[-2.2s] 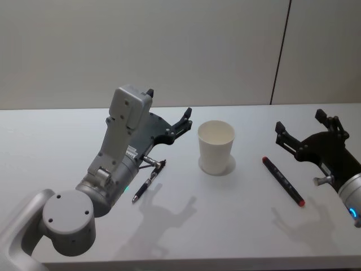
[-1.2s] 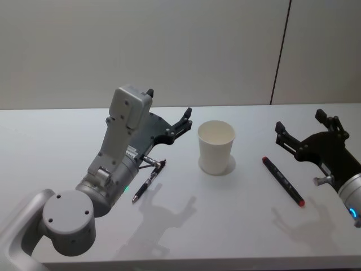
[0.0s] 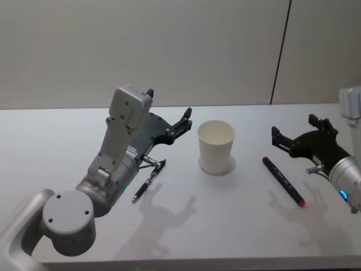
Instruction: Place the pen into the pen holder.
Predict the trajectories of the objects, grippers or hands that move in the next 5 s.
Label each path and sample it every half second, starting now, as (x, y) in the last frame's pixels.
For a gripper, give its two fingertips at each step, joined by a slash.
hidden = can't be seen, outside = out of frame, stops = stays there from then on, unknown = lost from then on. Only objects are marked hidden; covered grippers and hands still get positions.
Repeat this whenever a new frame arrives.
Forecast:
black marker with red ends: (283, 181) (283, 181) (283, 181) (283, 181) (283, 181) (283, 181) (283, 181) (282, 181) (280, 176) (278, 161) (279, 138)
robot's right gripper: (272, 130)/(308, 119) (271, 143)/(304, 134) (270, 152)/(302, 145) (266, 157)/(297, 150) (266, 162)/(296, 154) (265, 168)/(294, 160) (264, 173)/(288, 167) (270, 175)/(280, 172) (271, 172)/(276, 171) (269, 155)/(275, 153) (270, 131)/(276, 129)

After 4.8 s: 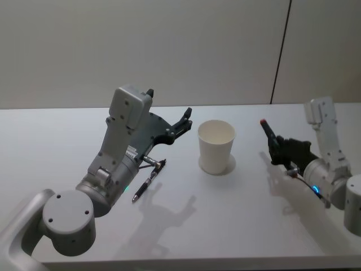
black marker with red ends: (279, 147) (280, 124) (273, 100) (250, 91) (233, 91) (222, 96) (215, 99) (211, 101) (212, 110) (224, 135) (227, 139)
robot's right gripper: (270, 141)/(275, 139) (270, 116)/(276, 114) (262, 93)/(268, 90) (238, 81)/(245, 77) (222, 86)/(228, 82) (213, 90)/(218, 87) (205, 93)/(211, 90) (202, 97)/(207, 93) (199, 100)/(207, 94) (193, 103)/(215, 89) (193, 102)/(221, 85)

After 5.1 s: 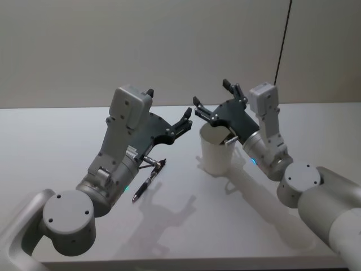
robot's left gripper: (150, 95)/(186, 114) (150, 95)/(186, 114) (150, 95)/(186, 114) (150, 95)/(186, 114) (150, 95)/(186, 114) (148, 100)/(184, 117) (143, 119)/(177, 134) (142, 143)/(172, 155) (139, 158)/(168, 170) (133, 167)/(161, 179) (130, 175)/(157, 186)
robot's right gripper: (194, 99)/(223, 82) (209, 82)/(241, 68) (233, 74)/(267, 63) (260, 83)/(296, 75) (278, 99)/(314, 93) (283, 104)/(319, 98) (284, 106)/(321, 100) stops

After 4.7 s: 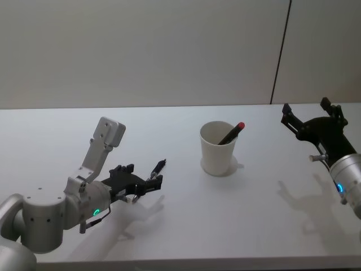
robot's left gripper: (131, 170)/(158, 182) (130, 177)/(156, 189) (128, 182)/(154, 192) (125, 183)/(151, 192) (121, 180)/(148, 190) (120, 176)/(148, 186) (120, 175)/(147, 185) (121, 175)/(148, 186) (124, 176)/(150, 187) (132, 180)/(145, 186) (138, 184)/(141, 186)

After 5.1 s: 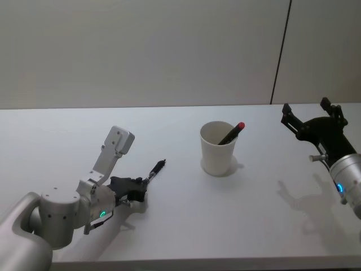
black ballpoint pen: (148, 180) (148, 173) (145, 153) (149, 128) (158, 104) (178, 94) (191, 93) (196, 93) stops
robot's left gripper: (139, 185)/(142, 186) (139, 183)/(143, 185) (135, 160)/(138, 162) (135, 134)/(138, 136) (143, 115)/(147, 117) (164, 105)/(168, 108) (175, 105)/(179, 109) (178, 106)/(182, 109) stops
robot's right gripper: (285, 107)/(321, 101) (285, 107)/(321, 101) (285, 107)/(321, 101) (285, 107)/(321, 101) (285, 107)/(321, 101) (285, 107)/(321, 101) (285, 107)/(322, 101) (280, 105)/(316, 98) (261, 102)/(296, 91) (239, 101)/(269, 90) (225, 92)/(248, 86)

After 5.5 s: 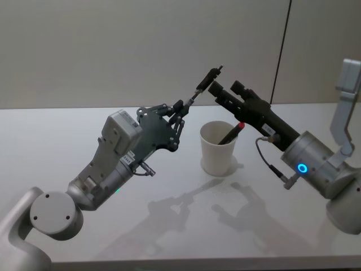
black ballpoint pen: (197, 93) (197, 93) (197, 92) (196, 91) (197, 90) (199, 88) (202, 86) (215, 84) (223, 86) (221, 95) (217, 101)
robot's left gripper: (180, 106)/(183, 109) (180, 106)/(183, 109) (180, 106)/(183, 109) (180, 106)/(183, 109) (179, 105)/(184, 109) (174, 98)/(192, 114) (168, 92)/(198, 120) stops
robot's right gripper: (213, 85)/(234, 84) (202, 82)/(223, 82) (201, 77)/(212, 77) (207, 74)/(210, 74) (210, 70)/(213, 70) (212, 68)/(215, 68) (216, 66)/(219, 66) (224, 64)/(228, 63) (228, 68)/(233, 67) (221, 80)/(226, 78) (211, 90)/(219, 87)

